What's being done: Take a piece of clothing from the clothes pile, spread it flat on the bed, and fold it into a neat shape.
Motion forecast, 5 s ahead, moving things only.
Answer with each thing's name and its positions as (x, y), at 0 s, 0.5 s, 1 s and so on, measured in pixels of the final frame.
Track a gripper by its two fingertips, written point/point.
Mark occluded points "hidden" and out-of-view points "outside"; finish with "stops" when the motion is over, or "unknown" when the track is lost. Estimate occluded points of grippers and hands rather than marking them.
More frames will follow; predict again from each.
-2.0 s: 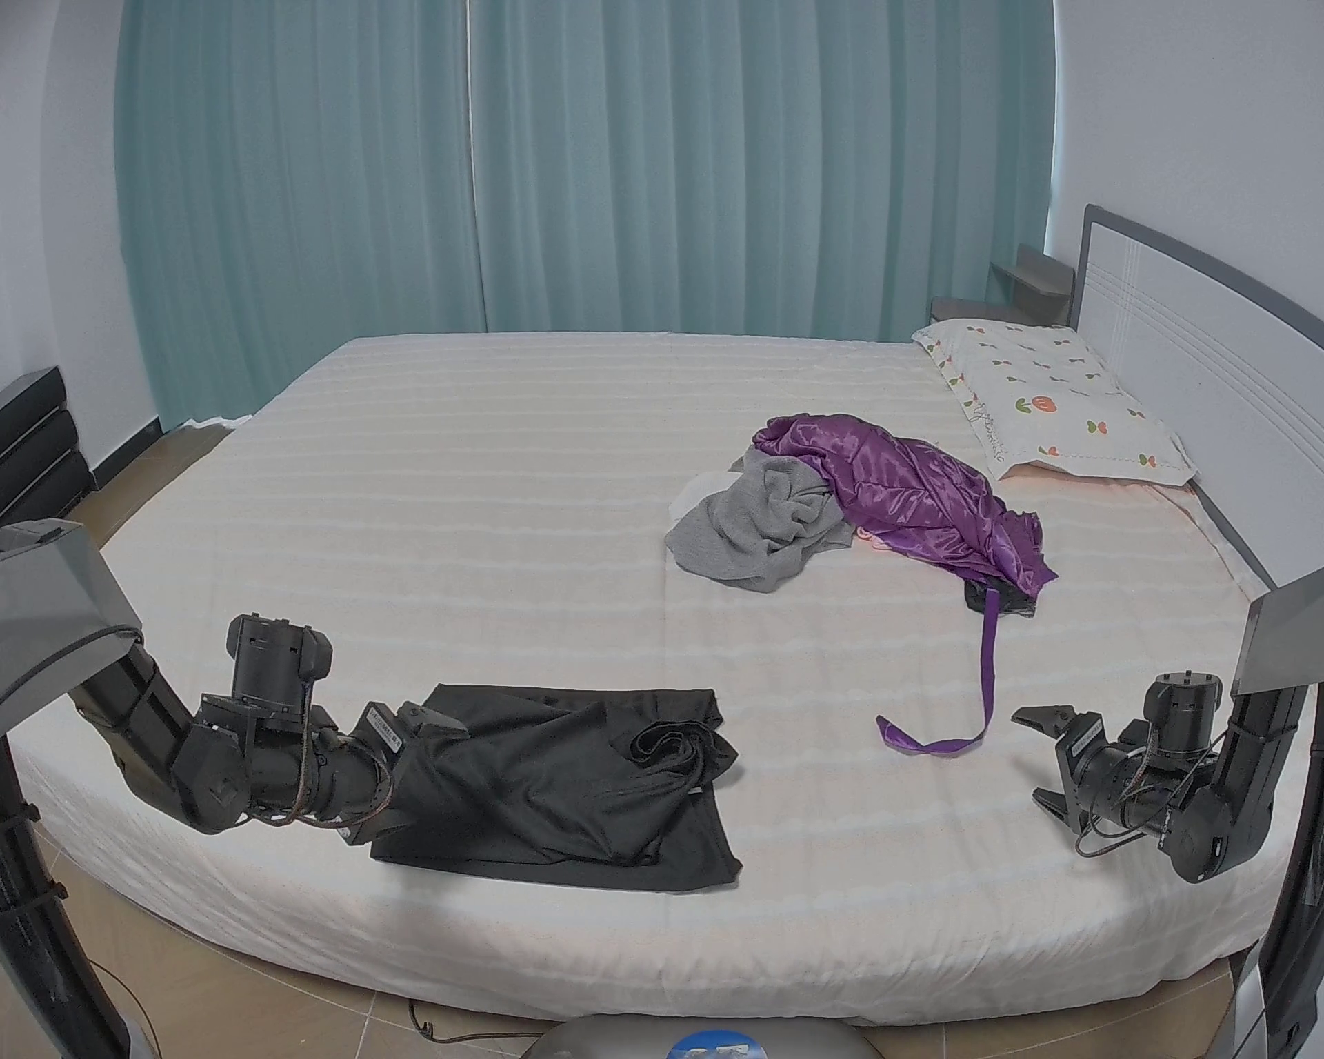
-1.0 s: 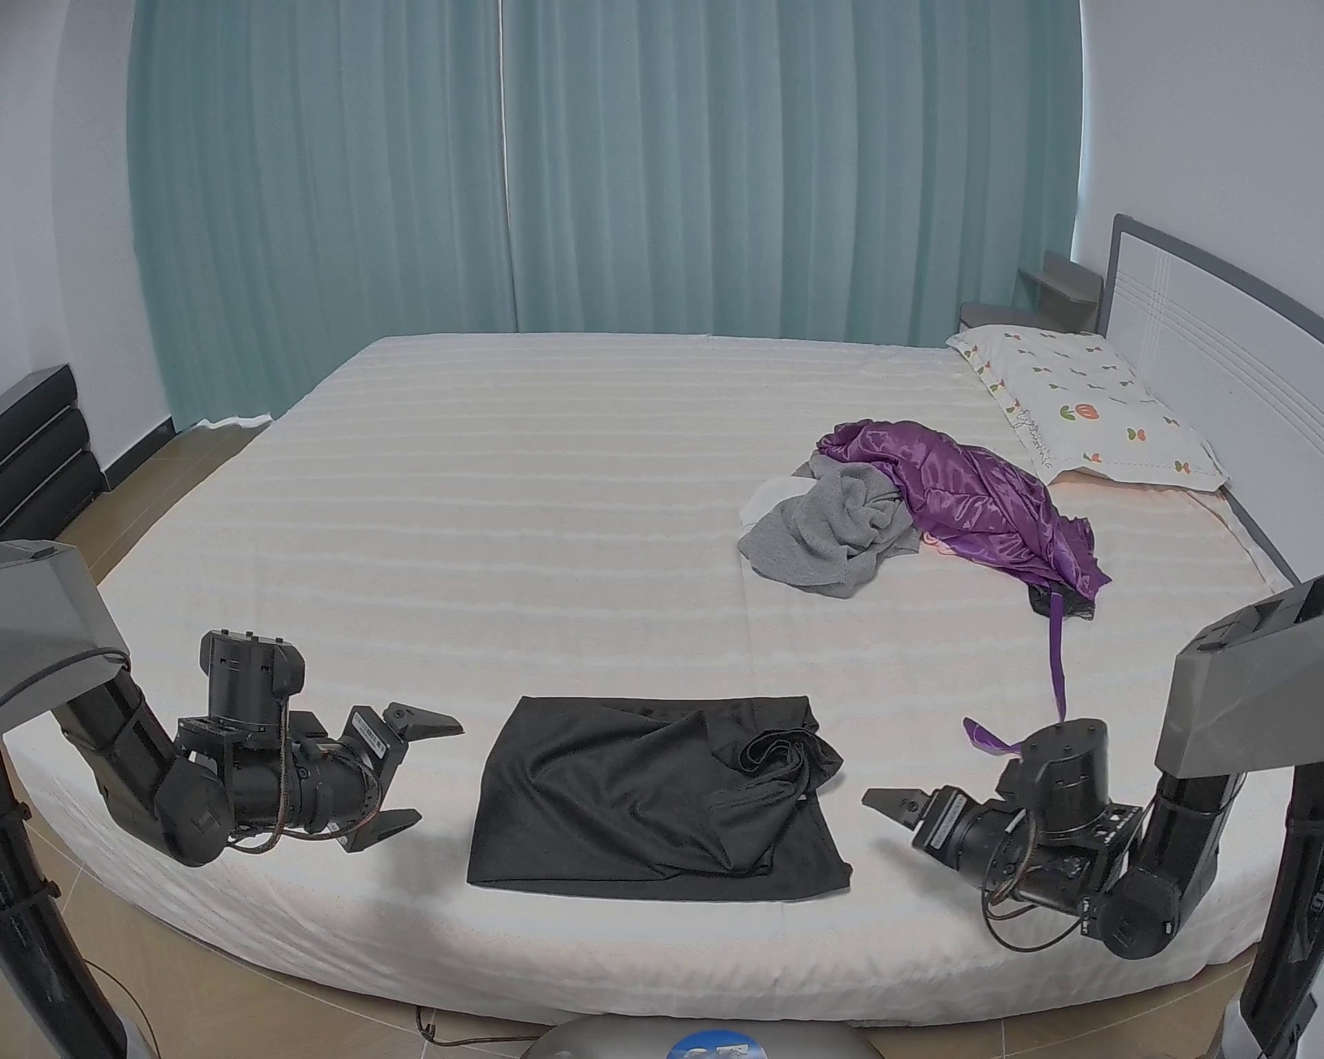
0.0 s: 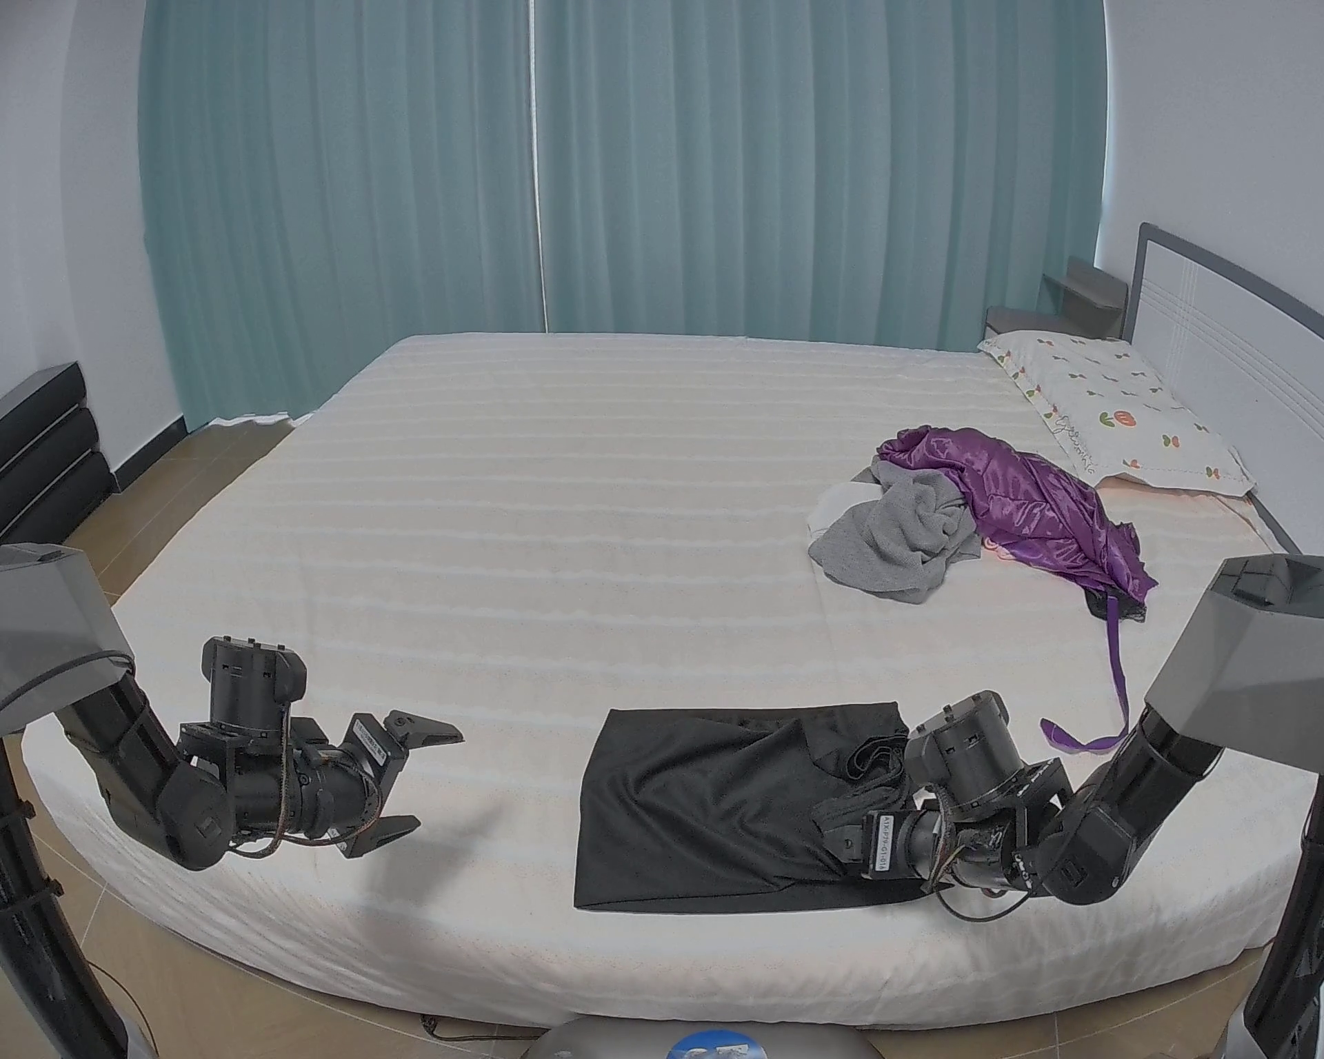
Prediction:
robot's left gripper: (417, 818)/(458, 734) (417, 818)/(457, 735) (417, 818)/(457, 734) (417, 818)/(457, 734) (418, 818)/(458, 734) (417, 818)/(457, 735) (416, 818)/(456, 734) (417, 795)/(457, 712) (466, 732)/(519, 654) (534, 723)/(598, 657) (575, 744)/(648, 692)
robot's right gripper: (835, 835)/(932, 835) (925, 843)/(1018, 843) (911, 800)/(996, 818) (823, 764)/(899, 809) (877, 813)/(955, 846) (840, 754)/(915, 799) (797, 707)/(866, 756) (881, 652)/(939, 701) (870, 686)/(914, 718) (905, 708)/(908, 711) (928, 704)/(931, 707)

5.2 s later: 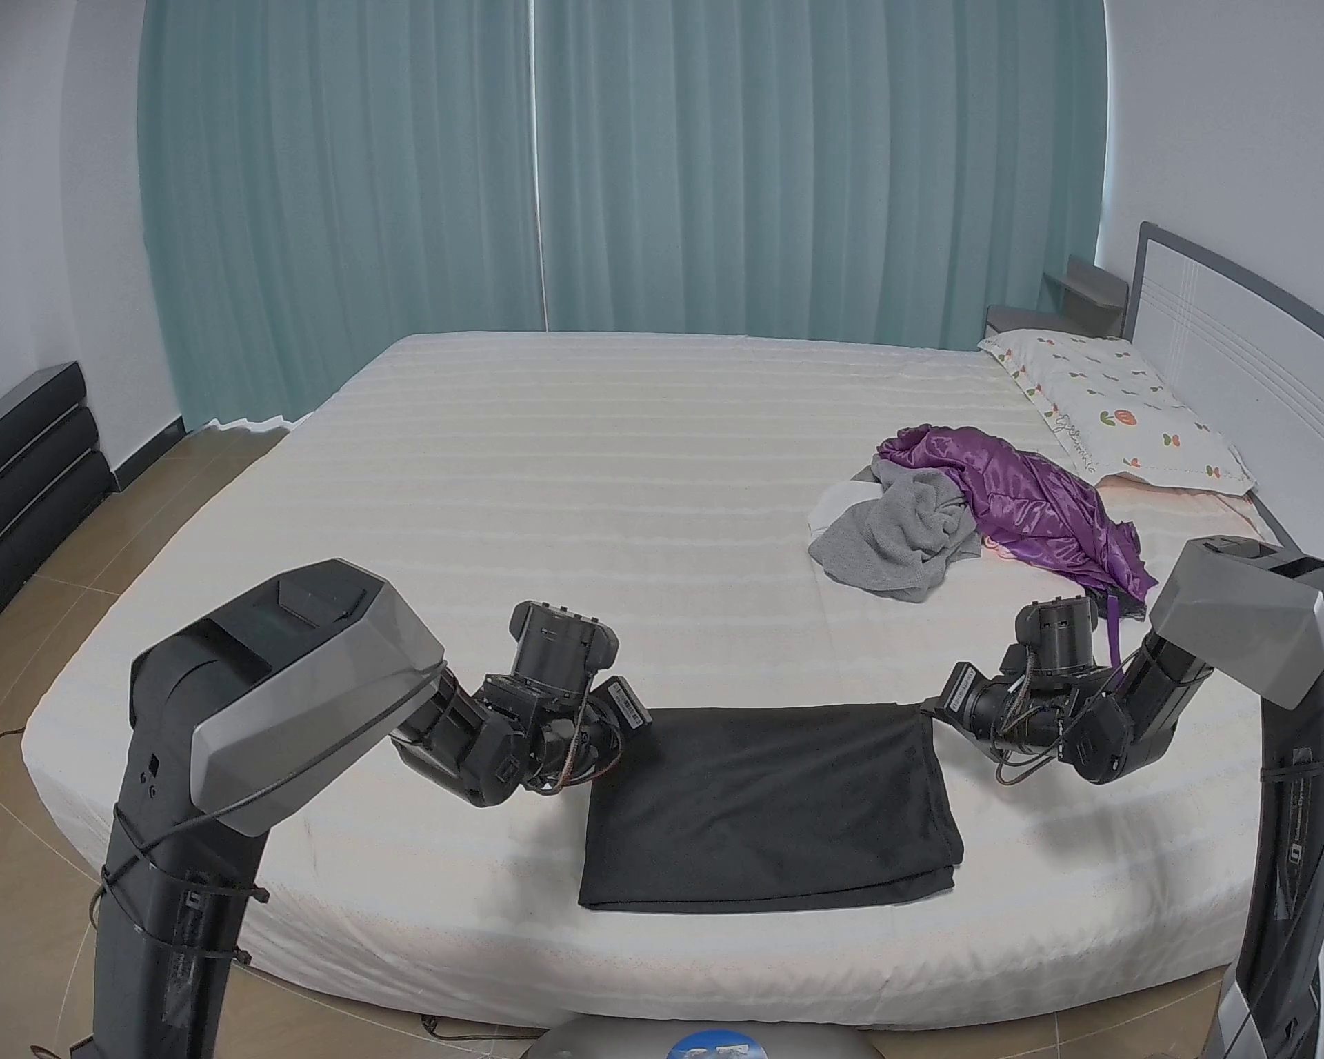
black folded garment: (768, 809) (761, 807) (761, 807) (761, 807) (761, 807) (762, 806) (762, 806) (763, 805) (734, 807) (681, 814) (670, 820)
robot's left gripper: (603, 735)/(641, 709) (602, 722)/(606, 719) (573, 747)/(637, 702) (520, 782)/(592, 723) (486, 810)/(547, 739) (477, 815)/(538, 744) (477, 816)/(537, 745) (478, 822)/(538, 751) (479, 821)/(539, 750) (482, 814)/(545, 746) (489, 799)/(560, 745)
robot's right gripper: (926, 708)/(928, 710) (920, 700)/(923, 702) (890, 691)/(930, 723) (907, 724)/(958, 771) (899, 799)/(952, 835) (934, 838)/(937, 840) (938, 844)/(943, 847) (954, 761)/(993, 816) (985, 720)/(1014, 783) stops

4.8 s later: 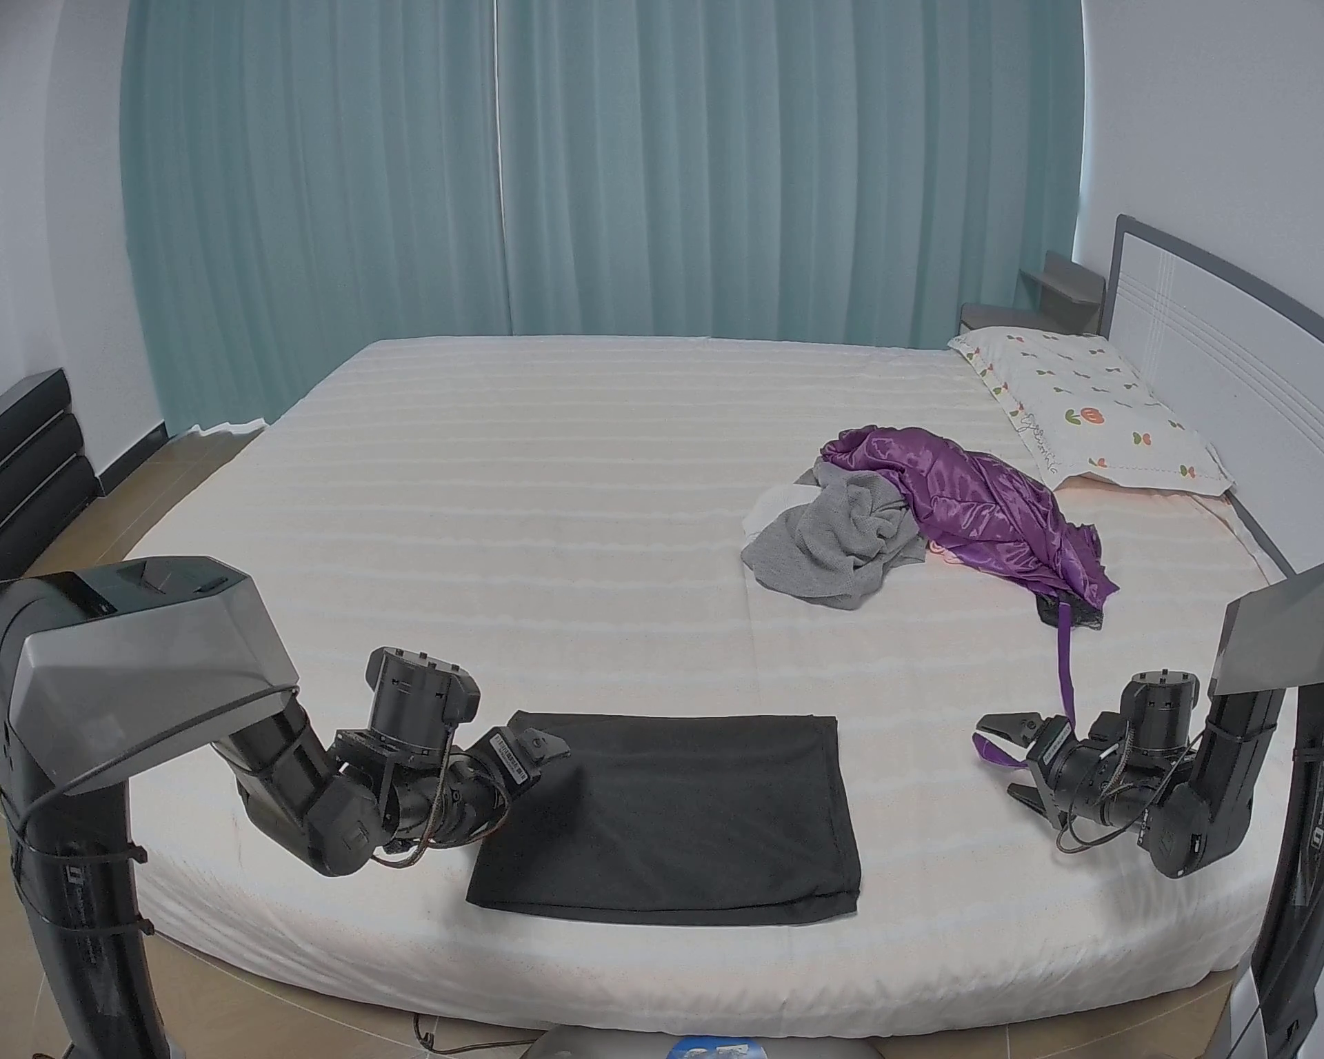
black folded garment: (670, 819) (670, 821) (670, 821) (670, 821) (669, 821) (668, 821) (672, 821) (666, 820) (652, 817) (645, 817) (639, 825)
robot's left gripper: (488, 802)/(558, 745) (477, 791)/(549, 742) (480, 792)/(553, 749) (513, 787)/(518, 784) (510, 791)/(515, 787) (509, 790)/(515, 786) (507, 786)/(512, 782) (496, 781)/(502, 777) (484, 781)/(489, 777) stops

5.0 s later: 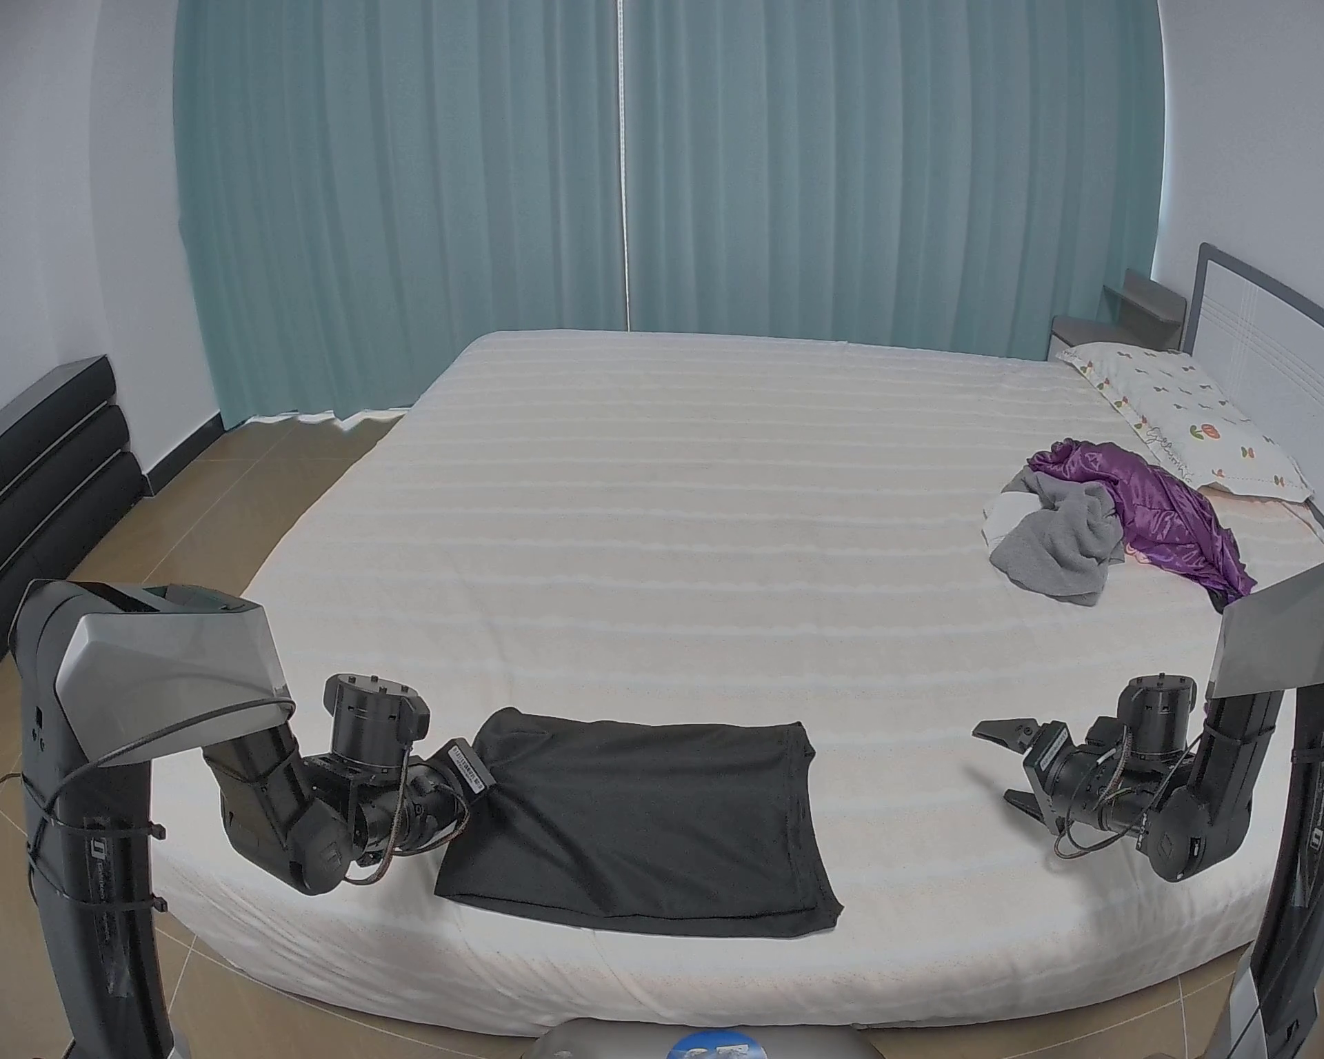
robot's left gripper: (477, 778)/(482, 774) (451, 796)/(511, 737) (417, 763)/(468, 694) (368, 687)/(414, 608) (282, 586)/(329, 496) (126, 583)/(173, 510) (3, 701)/(39, 690) outside outside/(12, 834) (55, 868)/(142, 921) (60, 878)/(156, 932)
robot's right gripper: (978, 731)/(1008, 794) (978, 731)/(1008, 794) (983, 720)/(1009, 787) (1035, 624)/(1054, 698) (1161, 518)/(1171, 581) (1245, 698)/(1258, 693) (1261, 911)/(1298, 818) outside outside (1268, 865)/outside (1270, 863)/outside

